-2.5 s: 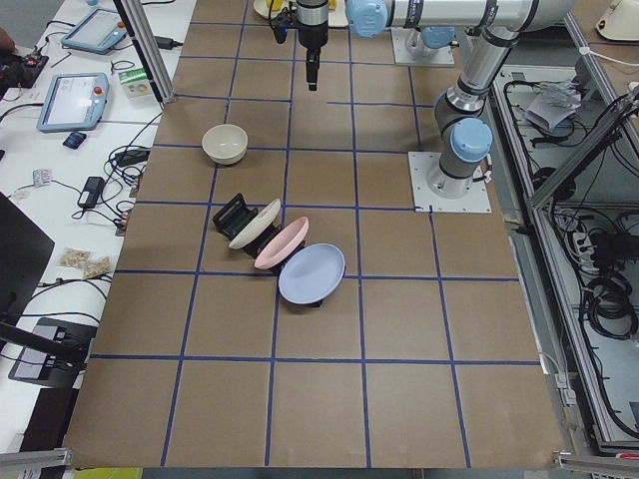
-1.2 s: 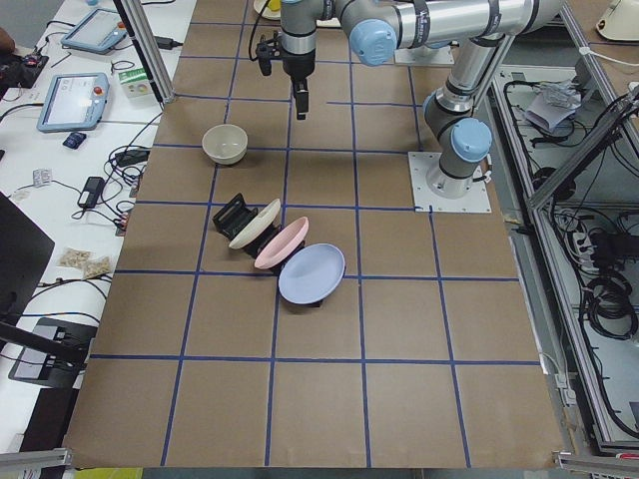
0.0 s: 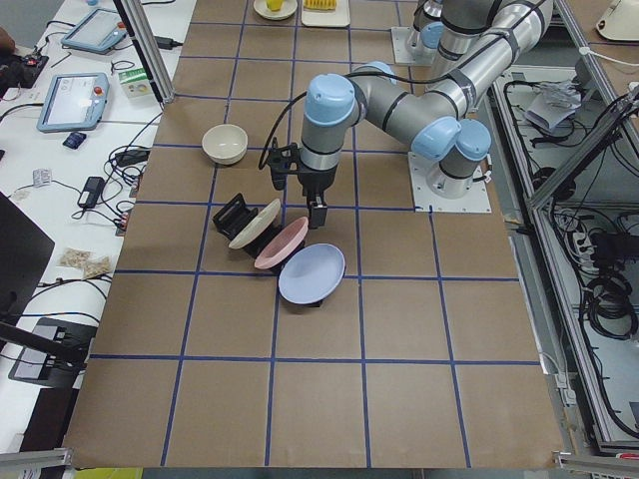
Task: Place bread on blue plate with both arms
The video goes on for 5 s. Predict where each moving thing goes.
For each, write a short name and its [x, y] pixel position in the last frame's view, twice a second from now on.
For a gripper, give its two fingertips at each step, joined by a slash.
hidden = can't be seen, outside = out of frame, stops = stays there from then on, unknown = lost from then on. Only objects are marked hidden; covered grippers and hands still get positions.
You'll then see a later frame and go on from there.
blue plate: [312, 273] [312, 273] [312, 273] [312, 273] [312, 273] [312, 273] [312, 273] [315, 274] [327, 271] [341, 266] [334, 239]
robot's left gripper: [313, 227]/[307, 197] [313, 270]/[310, 237] [317, 297]/[313, 263] [318, 306]/[313, 273] [320, 309]/[314, 277] [323, 309]/[315, 278] [323, 303]/[319, 288] [319, 300]/[319, 298] [320, 297]/[320, 296] [334, 294]/[334, 294] [359, 268]/[359, 268]
robot's right gripper: outside outside outside outside outside outside outside outside [321, 0]/outside [322, 4]/outside [319, 9]/outside

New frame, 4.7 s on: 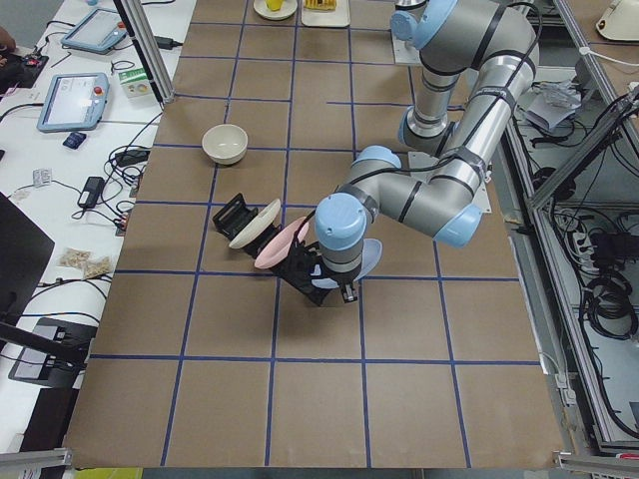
blue plate: [347, 263] [323, 219] [300, 174] [285, 137] [279, 107] [273, 77] [280, 83] [287, 90] [290, 94] stops
yellow ridged bread: [319, 3] [319, 3] [319, 3] hidden hidden hidden hidden [299, 11] [295, 19] [288, 36] [286, 56]
robot's left gripper: [344, 287]/[344, 287] [361, 248]/[361, 248] [311, 196]/[311, 196] [274, 145]/[274, 145] [261, 101]/[261, 101] [273, 91]/[273, 91] [284, 102]/[284, 102] [287, 105]/[287, 105] [288, 109]/[288, 109] [287, 115]/[283, 96] [271, 112]/[266, 89]
robot's right gripper: [320, 7]/outside [319, 11]/[316, 0] [319, 13]/[316, 4] [317, 9]/[316, 5] outside outside outside [300, 11]/[300, 10] [291, 28]/[291, 27] [285, 45]/[285, 43] [282, 64]/[282, 63]

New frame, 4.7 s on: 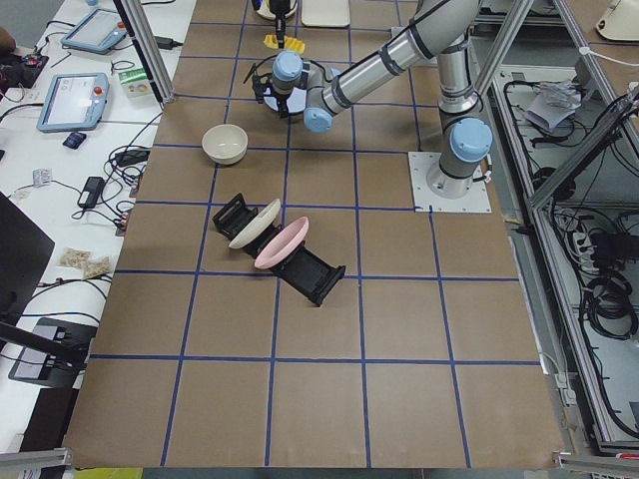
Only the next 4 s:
yellow ridged bread: [285, 44] [286, 65] [288, 82] [290, 87] stops
robot's left gripper: [281, 114]/[276, 90] [265, 112]/[261, 90] [270, 106]/[266, 85] [289, 90]/[283, 69] [303, 94]/[300, 74] [311, 101]/[309, 81] stops
robot's right gripper: [283, 52]/[283, 51] [283, 74]/[283, 72] [286, 90]/[287, 88] [287, 93]/[288, 88] [284, 92]/[287, 80] [275, 63]/[277, 50] [277, 24]/[278, 11] outside outside

